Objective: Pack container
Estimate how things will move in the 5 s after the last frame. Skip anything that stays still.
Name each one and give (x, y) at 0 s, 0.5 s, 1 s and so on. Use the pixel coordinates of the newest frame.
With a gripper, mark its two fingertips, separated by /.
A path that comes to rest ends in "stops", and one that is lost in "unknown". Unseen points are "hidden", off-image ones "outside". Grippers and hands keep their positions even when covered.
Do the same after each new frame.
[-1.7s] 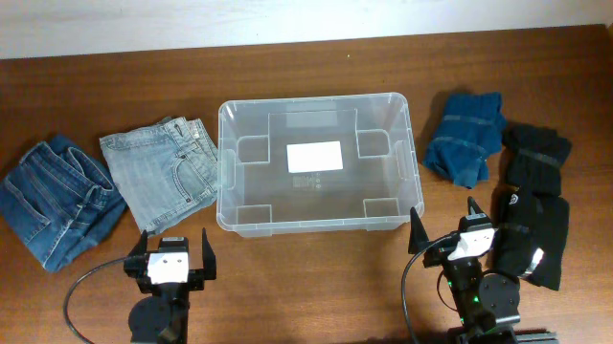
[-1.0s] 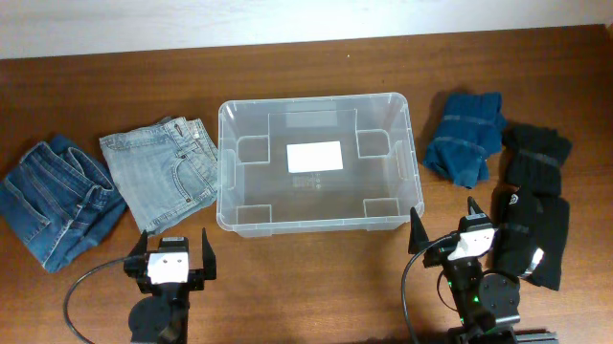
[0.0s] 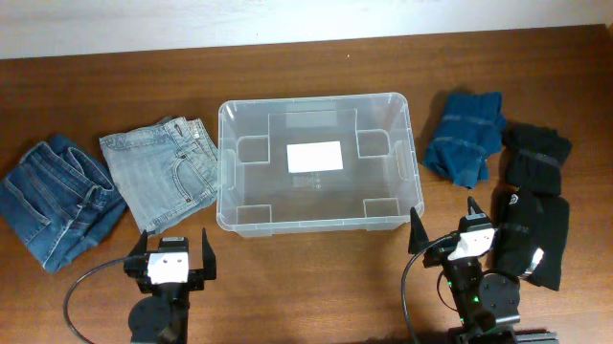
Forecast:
robot's right gripper: (416, 208)/(464, 201) (416, 208)/(464, 201) (416, 206)/(464, 198) (438, 178)/(486, 184) (488, 94)/(536, 112) (516, 108)/(552, 135) (485, 119)/(516, 143) (466, 129)/(497, 152) (467, 133)/(491, 152) (473, 138)/(480, 143) (479, 139)/(481, 141)

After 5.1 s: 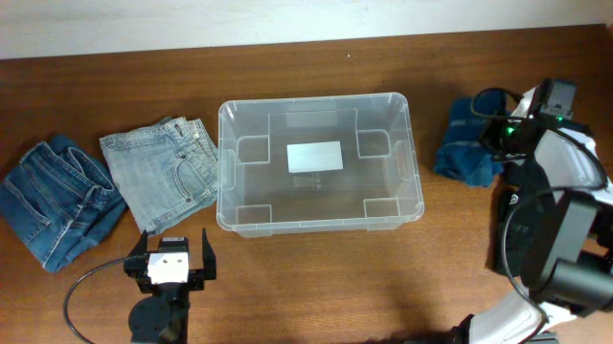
dark blue taped clothing bundle: (470, 140) (437, 117) (345, 131) (270, 155) (270, 164) (271, 169) (273, 171) stops
robot's right gripper: (483, 135)/(484, 136) (470, 109)/(472, 110) (353, 130)/(355, 131) (279, 154)/(281, 154) (275, 164)/(277, 164) (275, 170)/(277, 170) (262, 165)/(289, 174) (260, 168)/(301, 168) (286, 171)/(316, 169) (314, 165)/(314, 165) (306, 177)/(306, 177)

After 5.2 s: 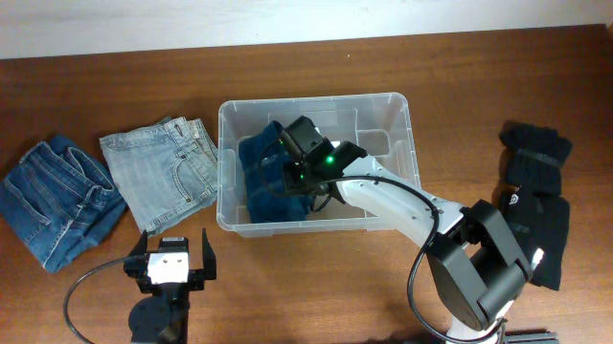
large black taped clothing bundle: (532, 238) (532, 238) (532, 238) (532, 238) (532, 238) (532, 238) (532, 238) (528, 234) (510, 213) (503, 204) (503, 203)
robot's right gripper: (296, 180)/(297, 180) (290, 184)/(291, 184) (311, 173)/(319, 173) (346, 120)/(356, 120) (483, 116)/(503, 123) (575, 170)/(600, 193) (572, 246)/(583, 273) (552, 267)/(552, 267) (516, 247)/(516, 247) (516, 231)/(516, 231) (535, 207)/(551, 233)

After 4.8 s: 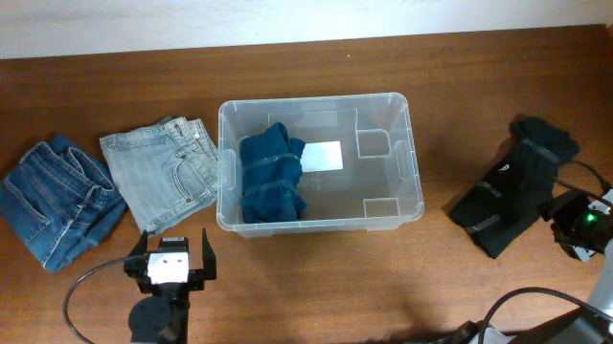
large black taped clothing bundle: (503, 204) (502, 202) (502, 201) (498, 195) (485, 178) (471, 161) (381, 149) (325, 158) (328, 166) (336, 175) (338, 177)
robot's right gripper: (539, 207)/(551, 228) (525, 210)/(541, 238) (513, 207)/(526, 233) (513, 211)/(513, 212) (528, 192)/(529, 193) (469, 163)/(470, 164) (386, 152)/(387, 151) (333, 156)/(334, 156) (334, 165)/(335, 165) (326, 165)/(355, 164) (353, 168)/(362, 167)

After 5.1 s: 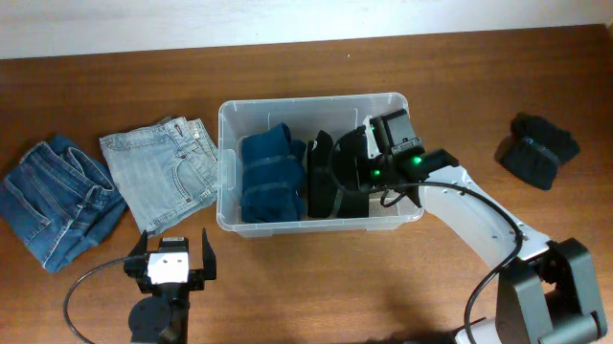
large black taped clothing bundle: (338, 177) (338, 177) (338, 177) (338, 177) (338, 177) (338, 177) (338, 177) (338, 177) (338, 177) (333, 177) (324, 177)
robot's right gripper: (365, 168)/(365, 168) (374, 161)/(374, 161) (377, 148)/(377, 148) (375, 159)/(375, 159) (364, 158)/(364, 158) (361, 156)/(361, 156) (370, 158)/(370, 158) (369, 158)/(369, 158) (365, 162)/(365, 162) (356, 166)/(356, 166) (341, 169)/(342, 169)

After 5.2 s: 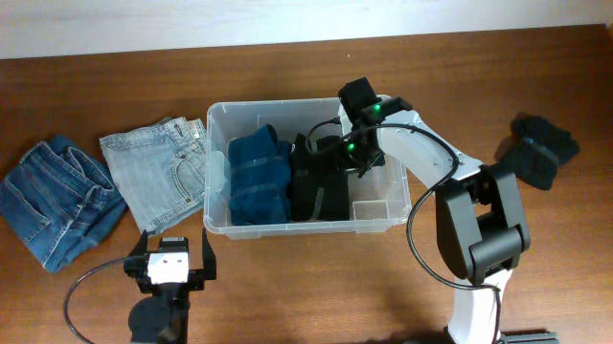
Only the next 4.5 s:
small black taped clothing bundle: (539, 152) (539, 152) (539, 152) (539, 152) (539, 152) (539, 152) (535, 145) (487, 108) (404, 109) (368, 142)
robot's right gripper: (342, 168)/(345, 168) (351, 126)/(356, 126) (508, 108)/(521, 115) (565, 128)/(593, 154) (530, 150)/(557, 177) (528, 159)/(538, 170) (529, 161)/(532, 164) (498, 112)/(503, 115) (389, 132)/(395, 132) (372, 164)/(377, 164)

